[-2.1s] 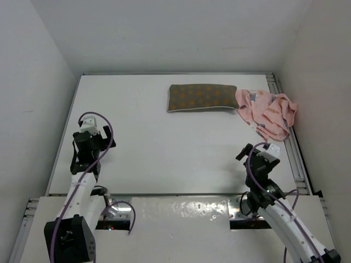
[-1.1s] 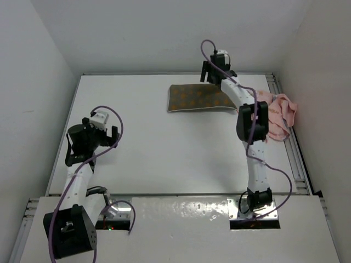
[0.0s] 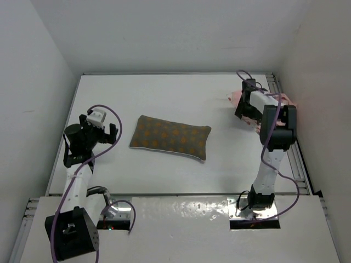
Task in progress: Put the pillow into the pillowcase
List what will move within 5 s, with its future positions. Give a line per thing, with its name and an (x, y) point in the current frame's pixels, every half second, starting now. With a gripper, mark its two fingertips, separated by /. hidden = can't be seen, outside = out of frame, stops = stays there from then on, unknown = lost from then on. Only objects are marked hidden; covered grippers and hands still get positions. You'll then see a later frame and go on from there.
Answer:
pink printed pillowcase: (265, 112) (264, 112) (264, 112) (259, 112) (239, 116) (235, 116) (235, 116) (237, 117) (216, 110) (151, 99) (140, 122)
robot's left gripper: (99, 122)/(118, 129) (99, 122)/(118, 129) (99, 122)/(118, 128) (99, 121)/(119, 127) (100, 122)/(120, 127) (100, 122)/(120, 128) (100, 121)/(119, 127) (100, 122)/(119, 128) (99, 122)/(119, 128) (94, 121)/(114, 125) (129, 135)/(135, 144)
robot's right gripper: (242, 119)/(258, 123) (228, 126)/(231, 126) (254, 122)/(269, 130) (231, 121)/(231, 121) (234, 115)/(238, 116) (230, 130)/(231, 130) (209, 68)/(228, 72) (209, 124)/(224, 125) (223, 94)/(224, 94) (163, 129)/(165, 128) (206, 118)/(213, 119)

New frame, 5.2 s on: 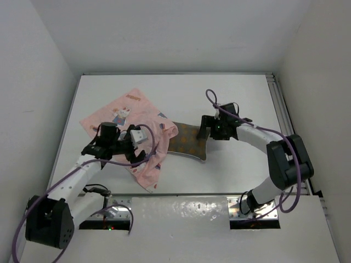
grey pillow with orange dots: (171, 138) (188, 138) (202, 139) (208, 140) stops
pink printed pillowcase: (134, 134) (148, 134) (160, 132) (165, 131) stops
robot's left gripper: (143, 141)/(149, 160) (152, 147)/(152, 148) (155, 139)/(161, 156) (183, 143)/(185, 162) (180, 150)/(180, 151) (172, 138)/(173, 139) (169, 133)/(169, 134) (168, 134)/(168, 135) (168, 133)/(168, 134) (167, 134)/(169, 137) (173, 130)/(180, 148)
robot's right gripper: (198, 137)/(214, 138) (200, 139)/(201, 139) (223, 131)/(239, 137) (228, 130)/(246, 136) (222, 129)/(240, 132) (216, 133)/(235, 130) (185, 129)/(199, 123) (184, 126)/(197, 132) (182, 126)/(195, 134) (184, 128)/(184, 128) (181, 127)/(182, 127)

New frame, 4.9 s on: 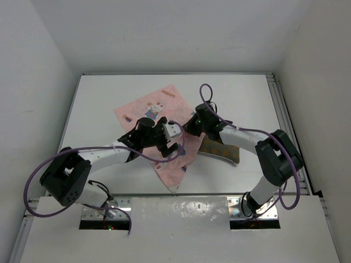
grey pillow with orange dots: (208, 140) (208, 140) (208, 140) (207, 139) (213, 132) (223, 127) (208, 142) (197, 158) (201, 155) (208, 150) (210, 144)
pink printed pillowcase: (163, 131) (163, 131) (164, 126) (162, 126) (161, 125) (162, 125) (161, 126) (161, 125) (160, 125) (158, 126) (157, 128)
robot's left gripper: (171, 131)/(178, 149) (177, 141)/(177, 142) (161, 123)/(162, 123) (150, 124)/(151, 125) (149, 124)/(150, 125) (159, 124)/(159, 125) (165, 124)/(165, 125) (165, 127)/(166, 128) (164, 134)/(164, 135) (164, 136)/(164, 137) (167, 141)/(167, 142)
robot's right gripper: (182, 127)/(182, 127) (181, 126)/(181, 126) (201, 106)/(217, 107) (203, 136)/(217, 130) (208, 132)/(209, 131) (234, 113)/(237, 113) (211, 136)/(212, 135) (200, 154)/(202, 153) (203, 150)/(204, 149) (211, 143)/(213, 143) (214, 134)/(216, 134)

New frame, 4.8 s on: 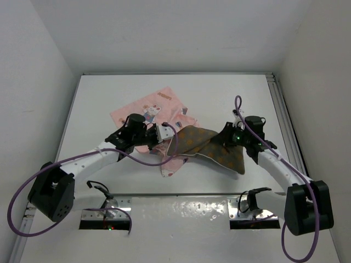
grey pillow with orange dots: (208, 147) (212, 140) (210, 142) (210, 140) (209, 140) (208, 143) (207, 144) (205, 141) (201, 141) stops
pink printed pillowcase: (157, 128) (157, 128) (158, 129) (159, 127) (156, 129) (154, 130) (153, 131) (151, 132) (146, 136) stops
robot's left gripper: (167, 139)/(167, 140) (168, 142)/(168, 143) (175, 145)/(175, 146) (170, 145)/(170, 146) (177, 141)/(178, 142) (172, 143)/(172, 144) (170, 142)/(170, 143) (175, 141)/(175, 142) (174, 124)/(181, 134) (168, 117)/(178, 128) (173, 129)/(174, 132)
robot's right gripper: (212, 139)/(213, 139) (214, 130)/(216, 131) (215, 133)/(216, 134) (217, 130)/(217, 132) (205, 112)/(219, 120) (185, 141)/(199, 131) (184, 139)/(185, 139) (181, 130)/(181, 130) (179, 131)/(193, 131) (196, 120)/(212, 118) (192, 133)/(194, 132)

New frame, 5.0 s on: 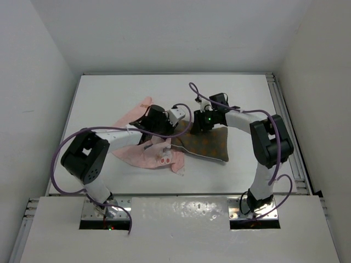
grey pillow with orange dots: (200, 141) (198, 146) (197, 151) (196, 154) (195, 155) (195, 155) (196, 154) (198, 150) (201, 147) stops
pink printed pillowcase: (147, 138) (145, 136) (145, 135) (143, 135) (143, 135) (142, 135) (143, 135) (148, 134) (152, 129) (153, 125) (153, 124)
robot's left gripper: (172, 130)/(174, 132) (174, 130)/(175, 131) (177, 126)/(178, 127) (173, 127)/(176, 133) (174, 126)/(175, 127) (171, 130)/(174, 135) (174, 128)/(174, 129) (185, 127)/(185, 128) (189, 115)/(194, 132) (172, 135)/(174, 140) (172, 155)/(167, 170)
robot's right gripper: (191, 133)/(195, 132) (192, 139)/(193, 139) (190, 140)/(191, 139) (189, 144)/(190, 143) (189, 145)/(190, 144) (190, 145)/(191, 145) (190, 147)/(191, 147) (191, 139)/(192, 138) (192, 129)/(208, 134) (199, 142)/(214, 138) (204, 145)/(221, 142)

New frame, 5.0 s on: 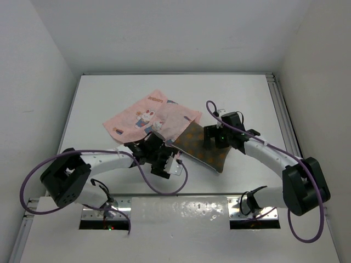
grey pillow with orange dots: (201, 147) (199, 146) (196, 149) (193, 153) (189, 151) (183, 133) (187, 148) (190, 158) stops
pink printed pillowcase: (153, 124) (153, 123) (152, 121) (150, 118) (155, 114) (176, 105) (182, 110) (178, 111) (174, 109) (173, 110) (172, 111)
robot's left gripper: (173, 157)/(167, 172) (173, 164)/(173, 165) (167, 161)/(167, 162) (168, 159)/(168, 160) (168, 154)/(168, 155) (159, 110)/(159, 111) (161, 131)/(161, 132) (159, 153)/(153, 169) (172, 122)/(176, 137) (176, 120)/(181, 134) (183, 123)/(183, 124)
robot's right gripper: (204, 145)/(221, 142) (206, 147)/(218, 145) (190, 150)/(204, 142) (193, 125)/(205, 128) (195, 128)/(195, 128) (207, 116)/(207, 117) (210, 127)/(210, 127) (204, 121)/(214, 126) (208, 136)/(214, 136) (195, 149)/(211, 147) (187, 149)/(200, 147)

